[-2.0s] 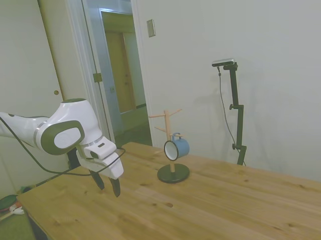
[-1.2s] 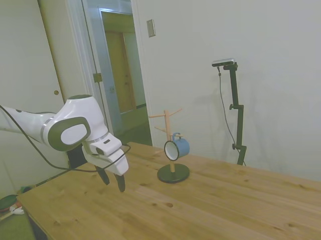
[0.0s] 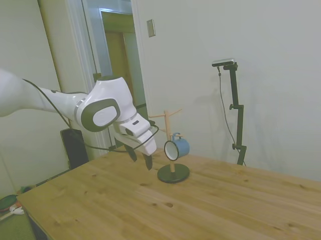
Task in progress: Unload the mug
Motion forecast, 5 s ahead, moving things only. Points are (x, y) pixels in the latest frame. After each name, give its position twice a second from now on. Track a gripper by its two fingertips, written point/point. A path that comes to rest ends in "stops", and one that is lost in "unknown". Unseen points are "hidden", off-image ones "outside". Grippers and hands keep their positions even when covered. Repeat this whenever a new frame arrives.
gripper: (150, 168)/(137, 160) (166, 163)/(152, 155) (180, 157)/(166, 150) (185, 153)/(172, 148) (187, 151)/(174, 146) (192, 148)/(179, 144) (194, 151)/(181, 147) (194, 152)/(181, 148) (191, 152)/(184, 150) (187, 150)/(186, 150) (186, 149)/(186, 149)

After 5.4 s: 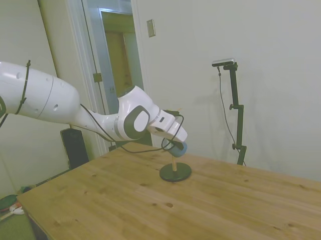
blue enamel mug: (175, 146) (174, 144) (174, 145) (179, 148) (177, 151) (158, 169) (141, 181) (135, 190) (138, 197) stops
gripper: (182, 148)/(182, 148) (181, 146)/(181, 146) (181, 146)/(181, 146) (186, 151)/(186, 151) (184, 156)/(184, 156) (168, 171)/(168, 171) (149, 183)/(149, 183) (143, 195)/(143, 195) (146, 201)/(146, 201) (145, 204)/(145, 204) (144, 204)/(144, 204)

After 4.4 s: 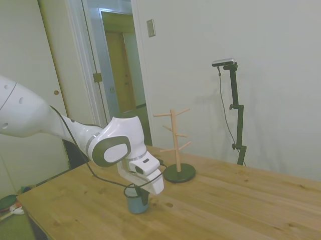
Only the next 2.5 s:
gripper: (145, 203)/(145, 203) (144, 204)/(144, 204) (147, 205)/(140, 201) (149, 206)/(138, 199) (150, 207)/(136, 198) (143, 197)/(128, 189)

